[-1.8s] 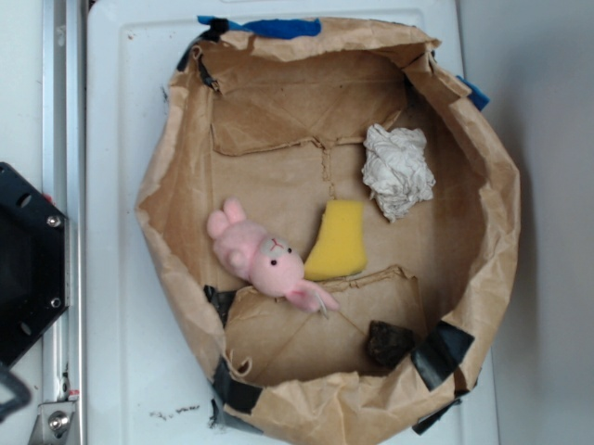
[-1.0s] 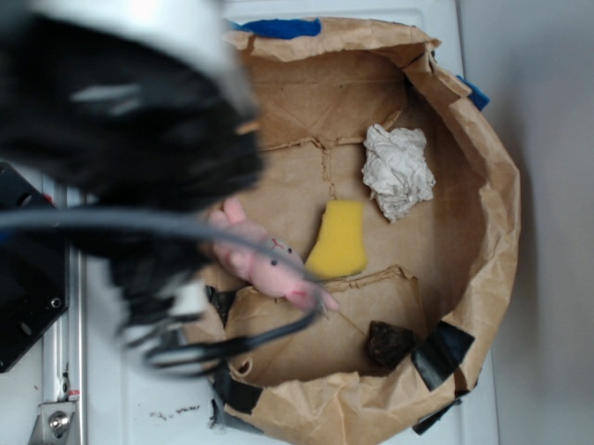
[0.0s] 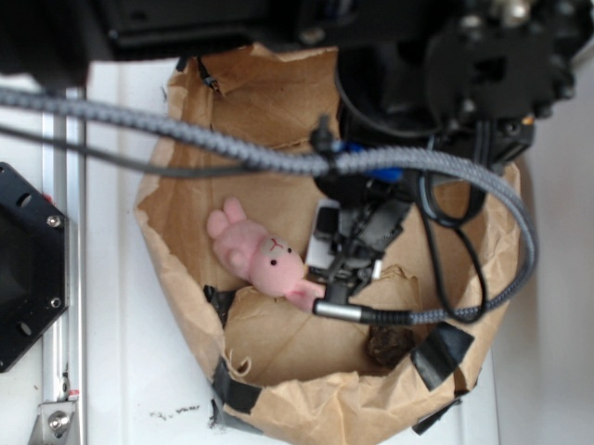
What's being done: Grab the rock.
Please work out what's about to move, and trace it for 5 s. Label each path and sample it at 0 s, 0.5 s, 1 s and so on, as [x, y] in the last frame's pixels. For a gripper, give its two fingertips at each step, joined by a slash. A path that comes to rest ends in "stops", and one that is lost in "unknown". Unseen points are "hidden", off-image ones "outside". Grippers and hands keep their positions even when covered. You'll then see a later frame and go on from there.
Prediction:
pink plush bunny: [263, 259] [263, 259] [263, 259] [263, 259] [263, 259] [263, 259] [263, 259] [268, 258] [277, 258] stops
yellow sponge: hidden [338, 243] hidden [338, 243] [338, 243] [338, 243] hidden hidden hidden hidden [357, 246]
robot's right gripper: [376, 165]/[348, 284] [351, 198]/[311, 286] [370, 247]/[324, 328] [386, 274]/[345, 360] [388, 292]/[344, 374] [389, 292]/[345, 374] [381, 297]/[330, 371] [380, 302]/[328, 373] [412, 317]/[363, 385] [393, 332]/[338, 395] [401, 352]/[339, 414]

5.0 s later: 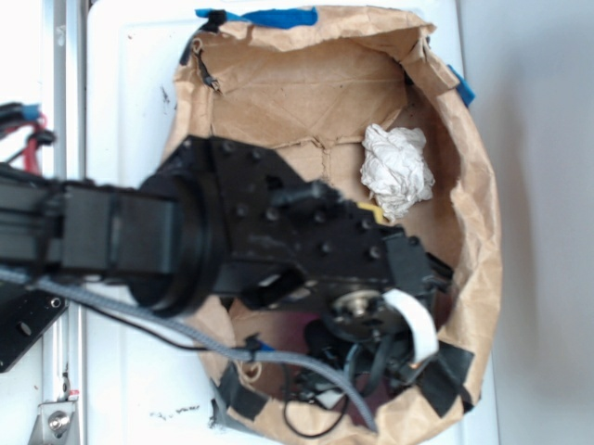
robot's right gripper: [401, 352]/[339, 414] [428, 360]/[366, 418] [433, 371]/[369, 426] [414, 388]/[343, 439] [436, 399]/outside [445, 386]/[380, 435] [436, 394]/[389, 429] [422, 400]/[377, 434] [369, 362]/[344, 387] [387, 336]/[338, 387] [403, 358]/[338, 412]

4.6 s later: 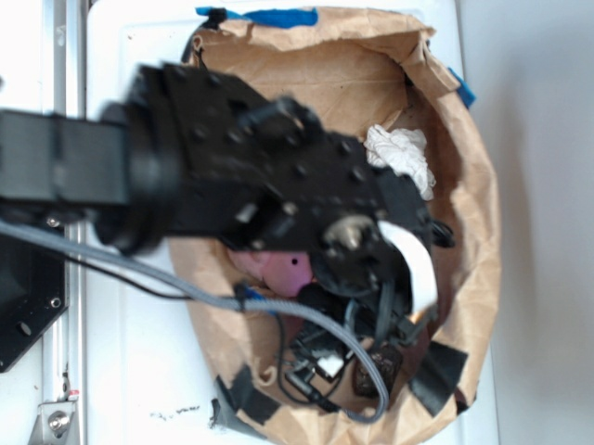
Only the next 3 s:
robot's right gripper: [393, 337]/[338, 393] [403, 364]/[336, 416] [405, 386]/[332, 426] [402, 399]/[340, 429] [393, 383]/[337, 419] [350, 310]/[306, 373] [336, 244]/[322, 324]

